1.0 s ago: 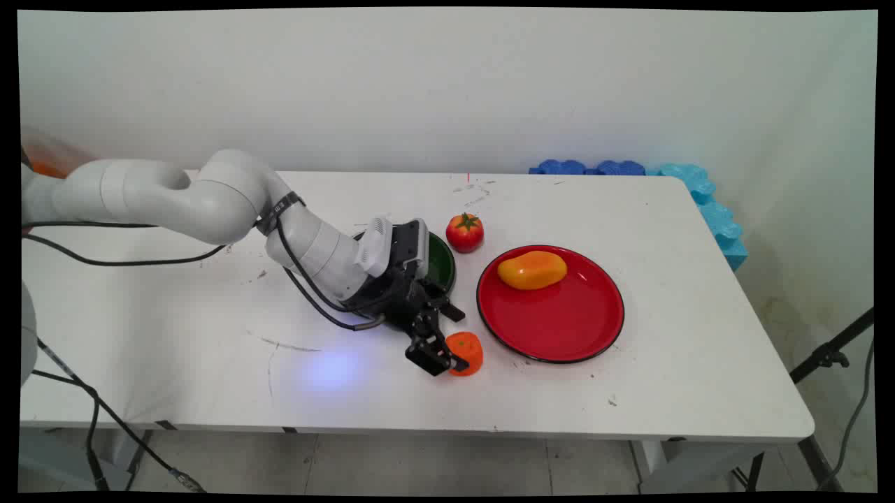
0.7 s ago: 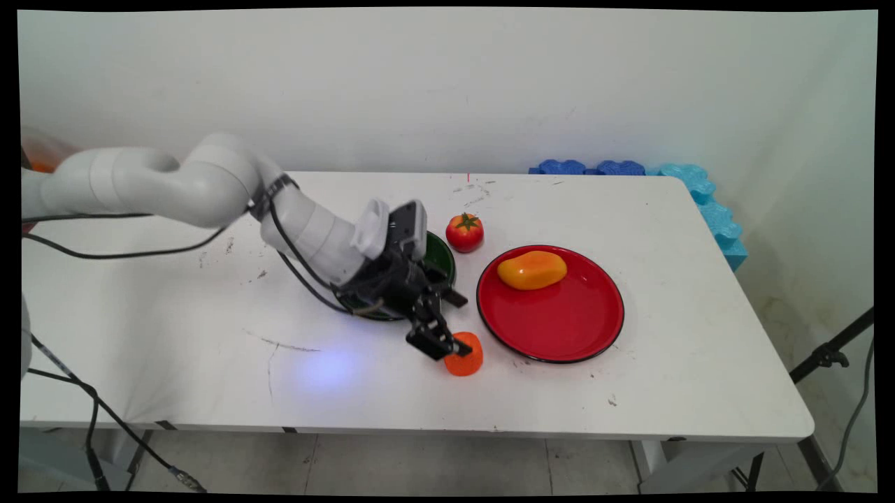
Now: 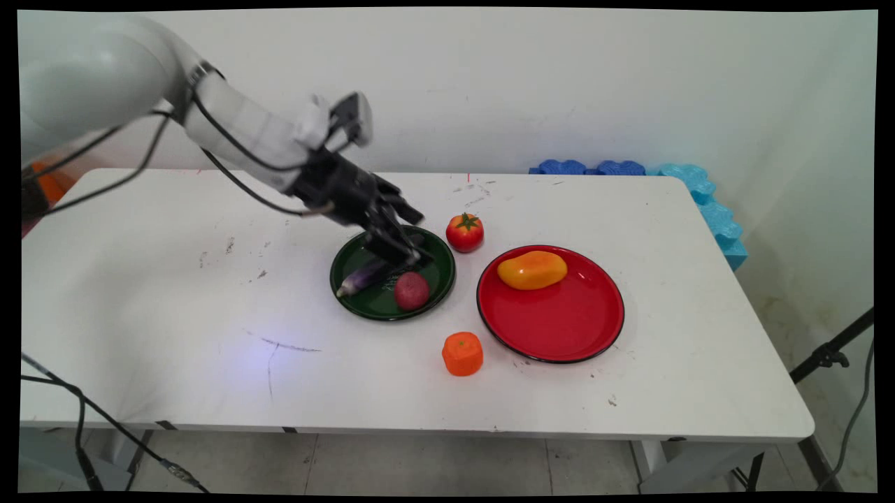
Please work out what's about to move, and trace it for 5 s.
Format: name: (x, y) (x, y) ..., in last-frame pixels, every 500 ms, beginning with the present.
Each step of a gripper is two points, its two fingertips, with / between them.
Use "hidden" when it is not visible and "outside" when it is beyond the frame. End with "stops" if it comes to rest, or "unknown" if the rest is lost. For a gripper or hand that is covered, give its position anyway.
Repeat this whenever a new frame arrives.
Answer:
purple eggplant: (383, 264) (383, 264) (383, 264) (383, 264) (386, 265) (394, 265) (413, 242) (444, 250) (455, 303) (447, 359) (447, 381)
black two-finger gripper: (417, 260)/(421, 219) (370, 245)/(379, 235) (361, 265)/(369, 260) (375, 276)/(381, 268) (382, 282)/(386, 272) (386, 282)/(388, 272) (399, 258)/(403, 247) (422, 267)/(427, 248) (427, 316)/(434, 293) (420, 370)/(429, 344) (421, 392)/(430, 364)

